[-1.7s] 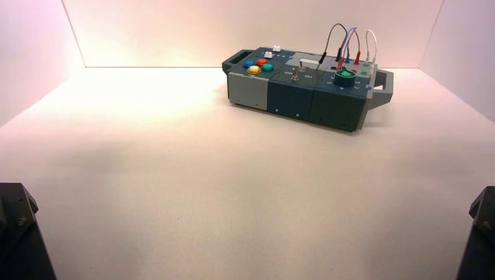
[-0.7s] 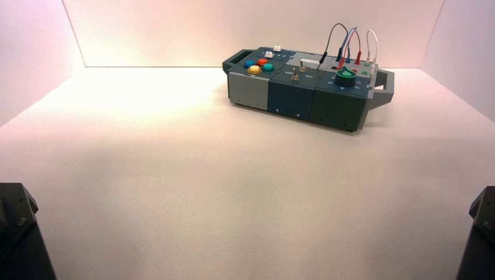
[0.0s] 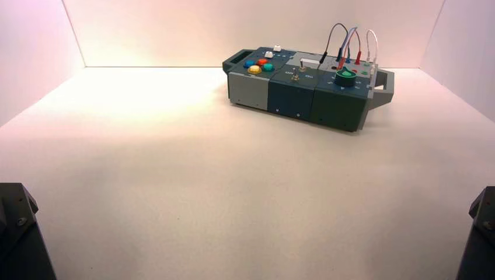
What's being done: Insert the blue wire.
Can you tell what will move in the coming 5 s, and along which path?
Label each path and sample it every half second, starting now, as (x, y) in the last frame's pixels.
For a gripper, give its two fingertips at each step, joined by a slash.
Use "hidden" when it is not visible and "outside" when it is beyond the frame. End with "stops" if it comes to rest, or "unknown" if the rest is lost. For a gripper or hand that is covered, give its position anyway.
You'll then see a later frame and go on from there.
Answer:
red wire: (350, 50) (350, 50) (350, 50) (350, 50) (350, 50) (350, 50) (350, 50) (350, 50) (351, 52) (357, 53) (369, 55)
white wire: (372, 51) (372, 51) (372, 51) (372, 51) (372, 51) (372, 51) (372, 51) (372, 51) (372, 51) (375, 53) (382, 55)
robot's right gripper: outside outside outside (347, 4)/(380, 8) (339, 20)/(371, 24) (338, 35)/(368, 38) (335, 35)/(366, 37) (331, 39)/(361, 41) (327, 41)/(356, 43) (340, 39)/(368, 39) (357, 40)/(386, 39)

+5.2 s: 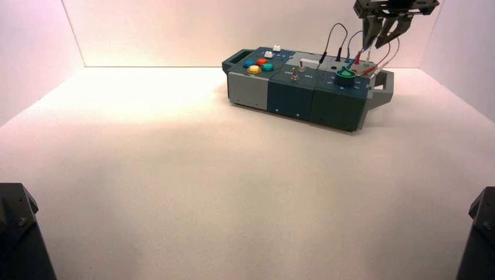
white wire: (384, 56) (381, 55) (377, 55) stops
robot's right gripper: (362, 40)/(392, 38) (348, 44)/(381, 43) (346, 47)/(379, 47) (341, 55)/(373, 55) (345, 57)/(369, 57) (357, 62)/(360, 62) (359, 50)/(359, 50) (361, 40)/(361, 40) (358, 37)/(358, 37) (356, 40)/(356, 40) (352, 44)/(352, 44)

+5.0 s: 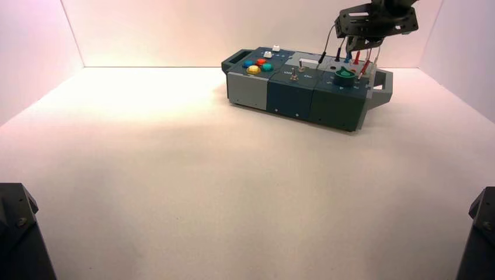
robot's right gripper: (352, 44)/(352, 44) (347, 46)/(347, 46) (346, 48)/(346, 48) (346, 47)/(346, 47) (345, 48)/(345, 48) (344, 50)/(344, 50) (345, 52)/(345, 52) stops

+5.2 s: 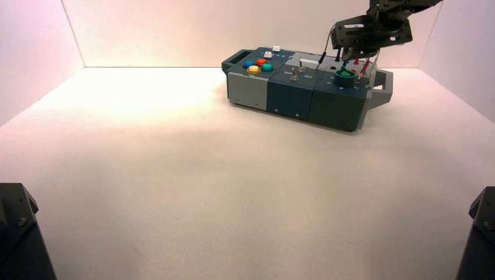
robot's right gripper: (348, 55)/(348, 55) (349, 55)/(349, 55) (349, 56)/(349, 56) (349, 56)/(350, 56) (350, 57)/(350, 57) (350, 59)/(350, 59) (348, 61)/(348, 61) (345, 63)/(352, 63) (339, 66)/(360, 65) (338, 65)/(360, 63) (343, 45)/(370, 44)

